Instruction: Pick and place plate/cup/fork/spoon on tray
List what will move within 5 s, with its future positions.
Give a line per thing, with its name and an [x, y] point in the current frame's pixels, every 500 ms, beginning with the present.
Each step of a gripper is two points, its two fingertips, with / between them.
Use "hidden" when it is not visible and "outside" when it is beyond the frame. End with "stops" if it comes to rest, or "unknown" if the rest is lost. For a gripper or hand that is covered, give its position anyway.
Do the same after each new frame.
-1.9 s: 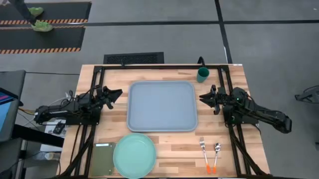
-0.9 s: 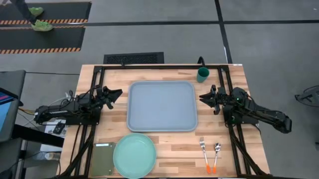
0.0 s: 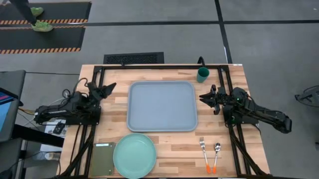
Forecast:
light green plate: [135, 156] [135, 156] [135, 156] [135, 156] [135, 156] [135, 156] [134, 155] [131, 154] [135, 157] [138, 158] [149, 135]
robot's left gripper: [116, 83]/[114, 83] [114, 76]/[112, 77] [131, 94]/[129, 95] [121, 121]/[124, 123] [119, 129]/[122, 135] [120, 135]/[124, 142] [121, 135]/[125, 140] [120, 137]/[122, 139] [123, 145]/[123, 145] [124, 144]/[124, 144] [135, 122]/[135, 122]
robot's right gripper: [200, 99]/[199, 96] [200, 96]/[200, 95] [206, 88]/[204, 88] [206, 87]/[204, 85] [205, 88]/[203, 87] stops

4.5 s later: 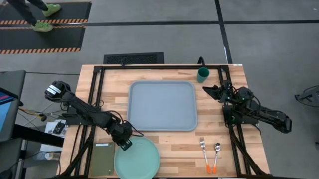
light green plate: [137, 159] [149, 137] [152, 108] [148, 109] stops
robot's left gripper: [124, 145]/[124, 145] [135, 124]/[135, 124] [133, 99]/[133, 99] [132, 103]/[132, 103] [128, 107]/[128, 107] [130, 105]/[131, 105] [131, 107]/[135, 108] [146, 92]/[150, 93] [148, 85]/[152, 86] [148, 83]/[152, 84] [150, 80]/[153, 82]
robot's right gripper: [204, 89]/[202, 87] [204, 89]/[202, 88] [204, 89]/[202, 88] [204, 89]/[202, 88] [204, 89]/[202, 88] [204, 89]/[202, 88] [205, 88]/[204, 85] [210, 79]/[212, 77] [209, 71]/[214, 69] [210, 66]/[217, 66] [216, 70]/[224, 70]

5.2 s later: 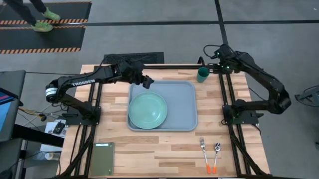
dark green cup: [202, 75] [202, 75] [202, 75] [202, 75] [198, 74] [181, 84] [171, 88] stops
robot's left gripper: [150, 79]/[153, 81] [150, 79]/[153, 80] [150, 79]/[153, 81] [149, 79]/[153, 80] [149, 72]/[153, 74] [143, 71]/[147, 72] [140, 72]/[144, 73] [140, 71]/[144, 72] [141, 72]/[145, 73] [156, 82]/[160, 84] [163, 82]/[167, 83]
robot's right gripper: [213, 71]/[220, 72] [207, 72]/[213, 73] [204, 74]/[210, 75] [207, 75]/[207, 75] [203, 72]/[203, 72] [185, 80]/[185, 80] [175, 85]/[175, 85] [173, 86]/[176, 84] [173, 80]/[178, 77] [184, 75]/[189, 72] [186, 78]/[190, 75]

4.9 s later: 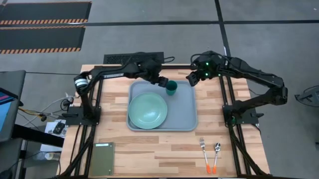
dark green cup: [171, 88] [171, 88] [170, 89] [165, 86] [147, 79] [137, 82] stops
robot's left gripper: [162, 82]/[166, 83] [163, 83]/[167, 85] [164, 85]/[166, 86] [164, 82]/[164, 82] [140, 71]/[140, 71] [132, 79]/[132, 79] [133, 82]/[133, 82] [132, 81]/[132, 81] [131, 80]/[133, 81] [129, 78]/[135, 80] [129, 77]/[135, 79]

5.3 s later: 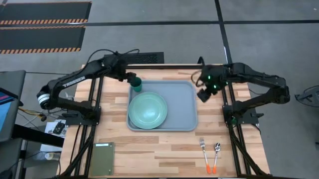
fork with orange handle: [205, 156] [205, 156] [205, 156] [205, 156] [207, 156] [207, 154] [203, 139] [192, 122] [176, 108] stops
spoon with orange handle: [216, 158] [216, 158] [216, 158] [216, 158] [216, 158] [220, 157] stops
robot's left gripper: [130, 78]/[136, 79] [132, 69]/[135, 70] [133, 67]/[136, 68] [133, 67]/[136, 69] [132, 66]/[135, 67] [132, 66]/[135, 68] [132, 67]/[135, 69] stops
robot's right gripper: [198, 98]/[203, 94] [209, 118]/[214, 114] [207, 142]/[213, 140] [203, 155]/[209, 152] [204, 155]/[208, 153] [207, 154]/[208, 154] [203, 139]/[203, 139] [191, 115]/[191, 115] [176, 107]/[176, 107] stops

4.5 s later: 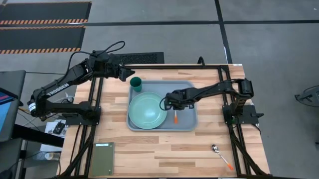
spoon with orange handle: [222, 157] [222, 157] [222, 157] [222, 157] [222, 157] [222, 157] [222, 157] [222, 157] [222, 157] [221, 157] [212, 156]
robot's right gripper: [174, 108]/[175, 108] [175, 109]/[176, 109] [174, 108]/[175, 108] [174, 111]/[175, 111] [173, 110]/[177, 110] [180, 104]/[185, 103] [207, 139]/[212, 135] [214, 157]/[219, 154] [216, 155]/[221, 152] [219, 152]/[219, 152] [211, 151]/[211, 151]

